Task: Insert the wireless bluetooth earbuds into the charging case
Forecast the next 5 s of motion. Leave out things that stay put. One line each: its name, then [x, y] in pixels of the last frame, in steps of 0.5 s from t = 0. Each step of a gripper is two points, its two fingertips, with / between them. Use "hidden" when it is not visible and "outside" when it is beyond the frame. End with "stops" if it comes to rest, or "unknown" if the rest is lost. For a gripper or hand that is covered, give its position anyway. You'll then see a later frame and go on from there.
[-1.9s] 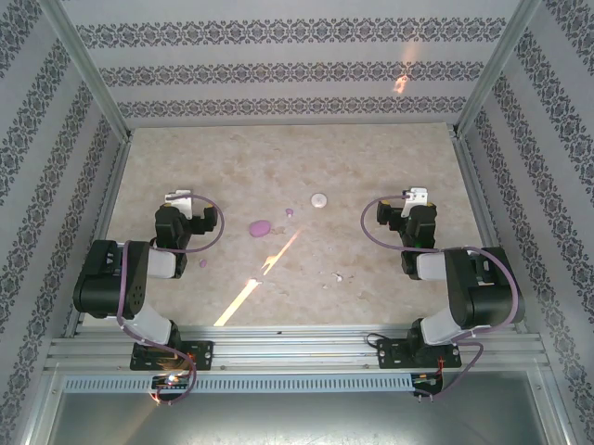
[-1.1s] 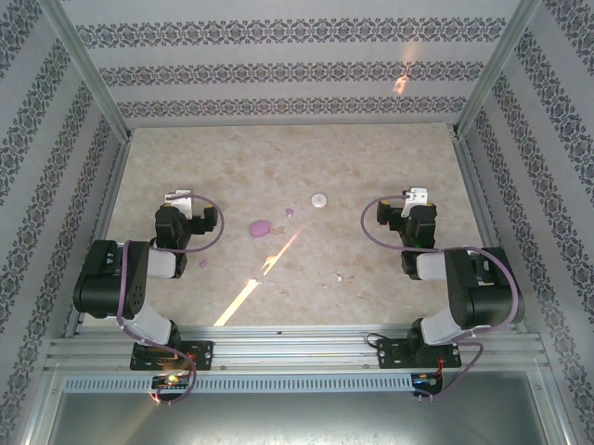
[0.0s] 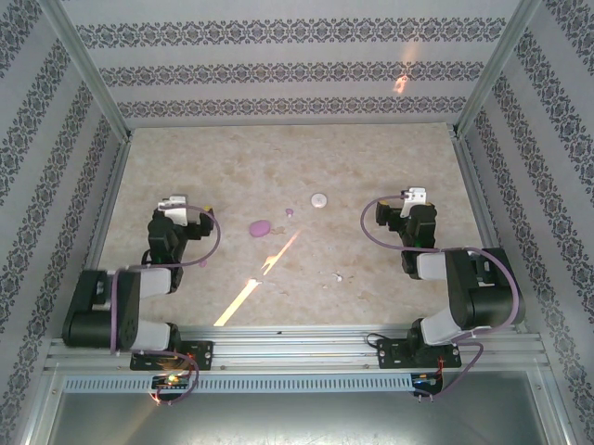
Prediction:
white round charging case: [318, 200] [318, 200] [318, 200] [318, 200] [320, 201] [325, 202] [319, 200] [314, 198] hidden hidden [299, 170]
robot's left gripper: [173, 206]/[205, 207] [192, 184]/[222, 192] [244, 213]/[267, 229] [240, 231]/[262, 240] [243, 227]/[265, 234] [245, 224]/[266, 230] [275, 228]/[293, 237] [298, 208]/[314, 217] [310, 195]/[319, 200] [313, 192]/[314, 193] [298, 173]/[300, 174]
robot's right gripper: [385, 201]/[417, 203] [362, 197]/[395, 191] [339, 199]/[367, 202] [310, 196]/[337, 196] [311, 197]/[332, 197] [320, 206]/[333, 206] [320, 212]/[333, 215] [307, 193]/[320, 198] [306, 191]/[318, 197] [304, 185]/[321, 192] [319, 158]/[330, 161]

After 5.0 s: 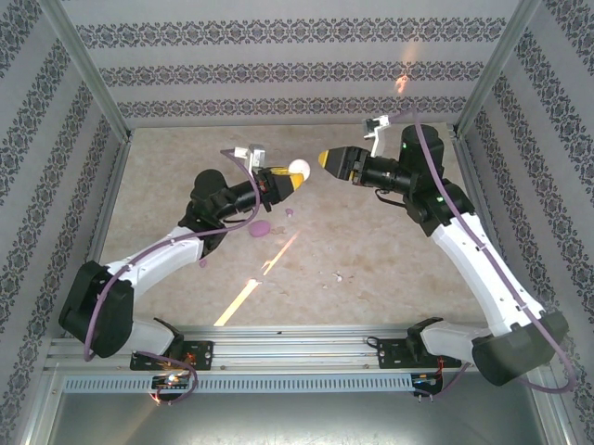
white round charging case: [299, 170] [297, 170] [296, 170] [295, 171] [297, 176] [291, 185] [286, 185] [285, 189] [285, 193] [283, 198] [280, 208]
robot's left gripper: [298, 173]/[299, 174] [297, 170]/[298, 172] [296, 172]/[296, 173] [297, 174]/[297, 175] [278, 175]/[279, 180] [260, 183]/[264, 194] [283, 191]/[284, 200] [285, 193]/[285, 196] [284, 195]/[285, 200] [283, 200]/[283, 201] [278, 212]/[278, 214]
robot's right gripper: [320, 158]/[330, 161] [303, 163]/[308, 164] [299, 165]/[301, 166] [296, 169]/[298, 170] [297, 174]/[299, 174] [292, 183]/[294, 181] [286, 184]/[287, 182] [285, 188]/[286, 185] [284, 194]/[286, 191] [284, 195]/[285, 192] [277, 195]/[281, 190]

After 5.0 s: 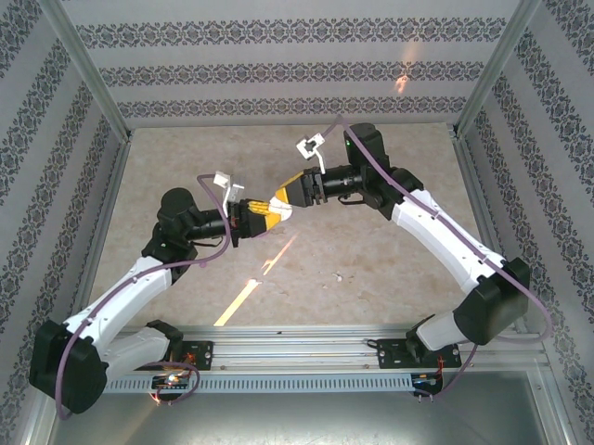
white round charging case: [280, 208] [258, 218] [237, 229] [195, 240] [185, 242] [187, 243] [199, 239] [226, 231] [253, 216] [275, 200] [284, 197]
robot's left gripper: [278, 213]/[278, 214] [270, 219]/[271, 221] [235, 235]/[237, 237] [197, 246]/[199, 247] [186, 248]/[189, 248] [189, 249]/[192, 249] [198, 247]/[201, 248] [226, 239]/[228, 239] [254, 221]/[256, 222] [273, 204]/[275, 206] [285, 202]/[287, 204]
robot's right gripper: [277, 195]/[281, 190] [283, 197]/[293, 195] [294, 247]/[309, 244] [255, 273]/[264, 268] [249, 284]/[259, 277] [248, 284]/[257, 277] [251, 284]/[257, 280] [282, 265]/[286, 264] [306, 225]/[309, 225] [300, 203]/[302, 204] [288, 192]/[289, 192]

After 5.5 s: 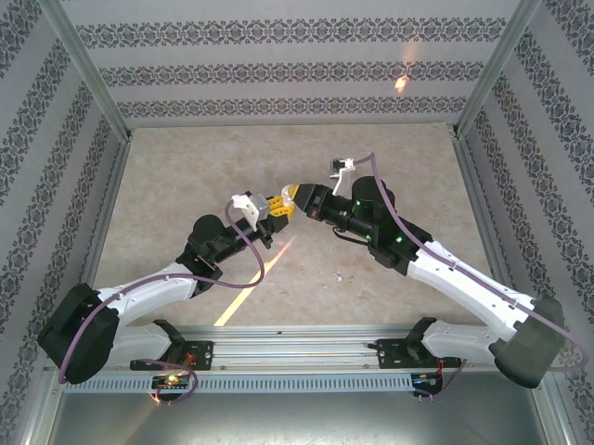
robot's right gripper: [291, 191]/[293, 192] [296, 195]/[298, 196] [300, 199]/[303, 200] [304, 198]/[308, 201] [300, 197]/[308, 201] [304, 195]/[316, 198] [300, 207]/[312, 209] [298, 208]/[312, 209] [294, 204]/[308, 204] [289, 205]/[303, 205] [286, 205]/[301, 204]

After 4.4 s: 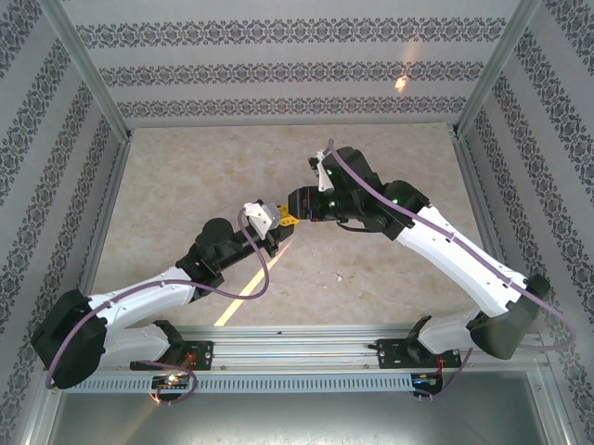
white round charging case: hidden hidden hidden hidden [291, 212] [289, 218] [287, 225] [284, 232] stops
white earbud: hidden hidden hidden hidden [294, 211] [292, 217] [289, 224] [287, 231] stops
robot's left gripper: [295, 212]/[297, 214] [295, 212]/[297, 215] [295, 212]/[297, 215] [296, 213]/[298, 216] [291, 217]/[293, 219] [282, 229]/[284, 232] [281, 235]/[283, 237] [282, 237]/[284, 240] stops
robot's right gripper: [290, 205]/[304, 205] [286, 205]/[301, 204] [282, 207]/[298, 206] [285, 212]/[303, 209] [303, 203]/[321, 200] [337, 250]/[353, 251] [326, 284]/[333, 284] [329, 288]/[333, 289] [339, 283]/[343, 284] [343, 269]/[346, 269] [338, 265]/[350, 265]

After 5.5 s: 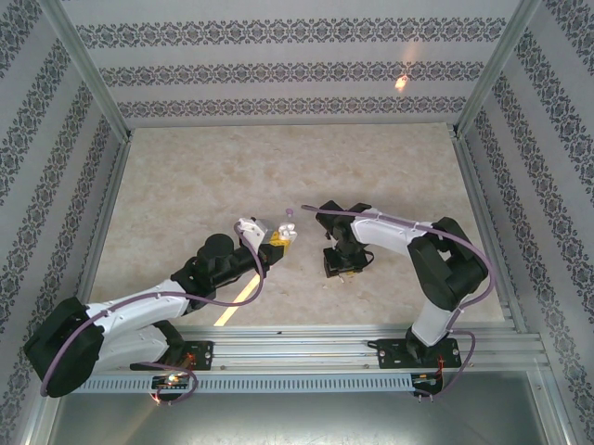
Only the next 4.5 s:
white round charging case: [287, 233] [287, 232] [286, 228] [293, 221] [299, 215] stops
white earbud: [290, 232] [290, 231] [289, 227] [294, 221] [300, 215] stops
white earbud: [341, 278] [344, 278] [340, 266] [326, 242] [312, 219] [307, 210] hidden hidden hidden [307, 220]
robot's left gripper: [285, 238]/[286, 240] [284, 237]/[286, 239] [284, 234]/[286, 236] [291, 224]/[293, 226] [297, 221]/[299, 223] stops
robot's right gripper: [334, 275]/[347, 273] [339, 276]/[345, 275] [336, 262]/[339, 261] [329, 229]/[332, 229] [316, 211]/[318, 211] [308, 202]/[311, 202] [305, 206]/[307, 206] [303, 210]/[305, 210] [302, 213]/[311, 212] [303, 210]/[315, 210]

